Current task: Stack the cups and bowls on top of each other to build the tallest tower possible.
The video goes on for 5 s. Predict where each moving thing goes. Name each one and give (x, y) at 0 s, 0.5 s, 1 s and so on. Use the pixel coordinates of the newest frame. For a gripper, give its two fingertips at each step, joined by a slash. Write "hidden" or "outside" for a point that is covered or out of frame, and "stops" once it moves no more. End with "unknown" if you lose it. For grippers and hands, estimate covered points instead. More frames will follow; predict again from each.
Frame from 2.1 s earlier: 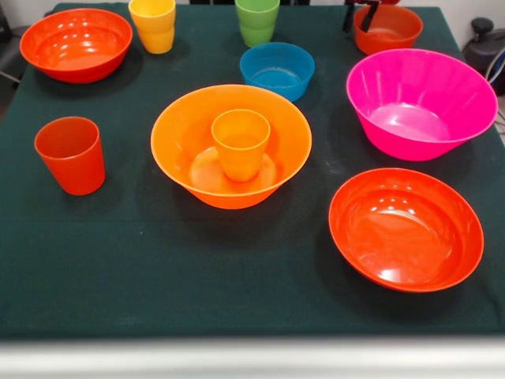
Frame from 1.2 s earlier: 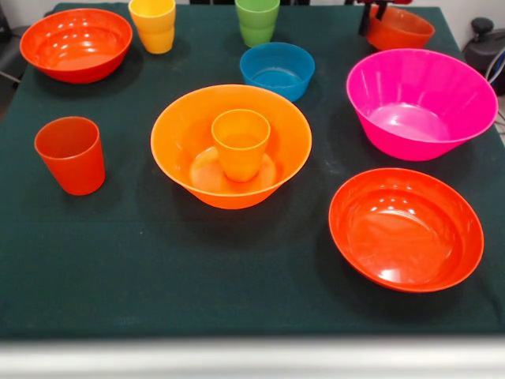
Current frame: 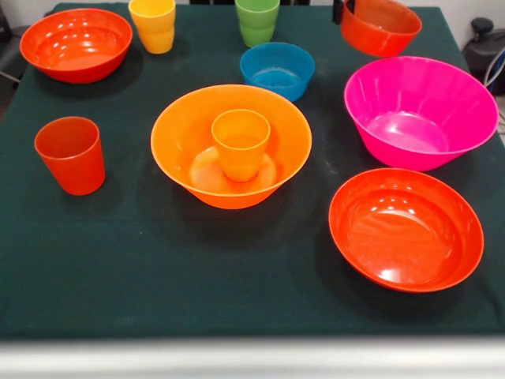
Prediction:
small translucent red bowl: (380, 27) (375, 16) (365, 10) (357, 12) (355, 19) (346, 29) (334, 36) (319, 45) (302, 56) (288, 61) (282, 66)
gripper: (346, 24)/(346, 24) (342, 12)/(342, 12) (327, 4)/(327, 4) (322, 10)/(322, 10) (319, 17)/(319, 17) (310, 31)/(310, 31) (299, 38)/(299, 38) (285, 49)/(285, 49) (268, 62)/(268, 62) (254, 66)/(254, 66) (248, 74)/(248, 74)

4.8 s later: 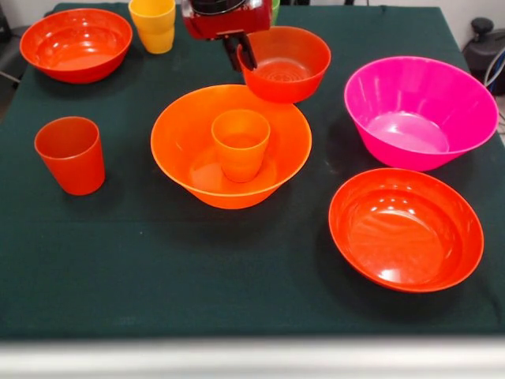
small translucent red bowl: (284, 64) (278, 70) (268, 82) (258, 87) (250, 88) (244, 95) (241, 99) (244, 99) (251, 100) (250, 102) (246, 105)
gripper: (252, 70)/(252, 70) (246, 77)/(246, 77) (237, 90)/(237, 90) (225, 98)/(225, 98) (218, 96)/(218, 96) (212, 102)/(212, 102) (209, 107)/(209, 107) (211, 107)/(211, 107) (217, 107)/(217, 107) (217, 109)/(217, 109) (212, 112)/(212, 112)

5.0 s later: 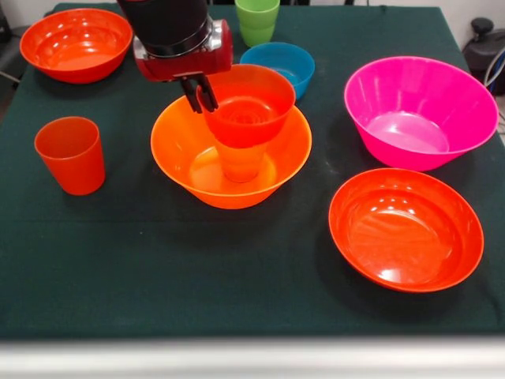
gripper: (212, 113)/(212, 113) (208, 114)/(208, 114) (208, 114)/(208, 114) (223, 112)/(192, 115) (223, 112)/(192, 115) (223, 110)/(192, 114) (222, 100)/(190, 104) (216, 92)/(182, 96) (212, 80)/(179, 84) (207, 85)/(174, 89) (192, 92)/(158, 96)

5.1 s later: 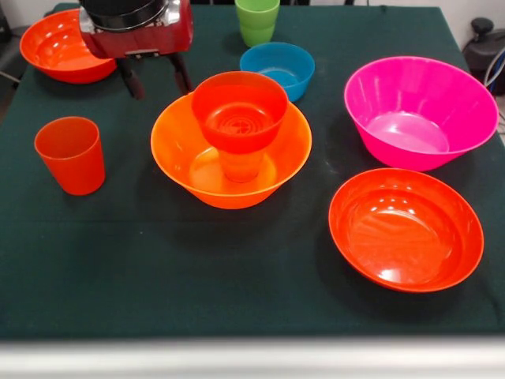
gripper: (189, 94)/(155, 97) (171, 113)/(137, 119) (159, 142)/(126, 149) (156, 152)/(123, 158) (136, 154)/(104, 159) (127, 150)/(95, 155) (116, 144)/(84, 148) (108, 135)/(74, 139) (97, 124)/(61, 127) (103, 123)/(67, 126) (126, 119)/(92, 123)

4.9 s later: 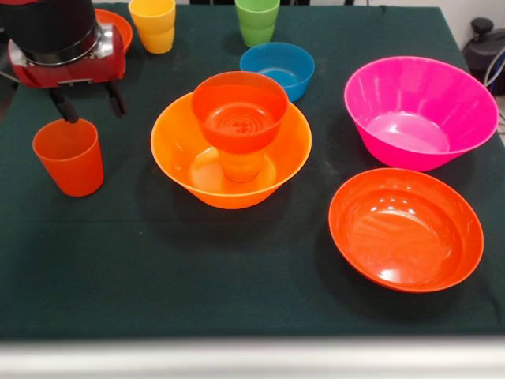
gripper: (122, 119)/(87, 124) (137, 116)/(103, 121) (136, 116)/(103, 121) (136, 116)/(103, 121) (132, 121)/(98, 125) (123, 124)/(89, 128) (119, 128)/(85, 132) (134, 136)/(101, 140) (139, 139)/(107, 144) (134, 140)/(102, 144) (134, 140)/(103, 145)

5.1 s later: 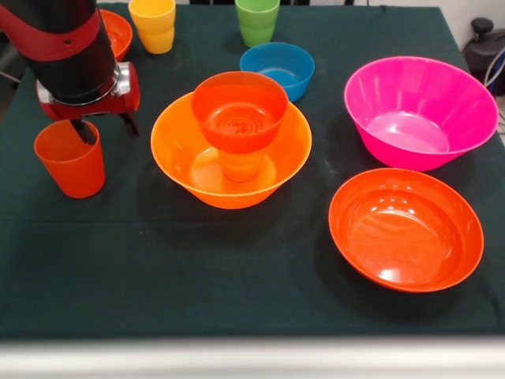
red cup: (73, 158) (73, 159) (64, 160) (49, 156) (41, 147) (34, 121) (56, 93) (97, 71) (124, 60) (144, 53) (155, 48)
gripper: (135, 141)/(104, 145) (131, 150)/(100, 153) (98, 155)/(92, 156) (87, 155)/(87, 155) (81, 148)/(81, 148) (73, 127)/(73, 127) (101, 86)/(101, 86) (138, 70)/(138, 70) (167, 59)/(167, 59) (184, 51)/(184, 51) (196, 45)/(196, 45)

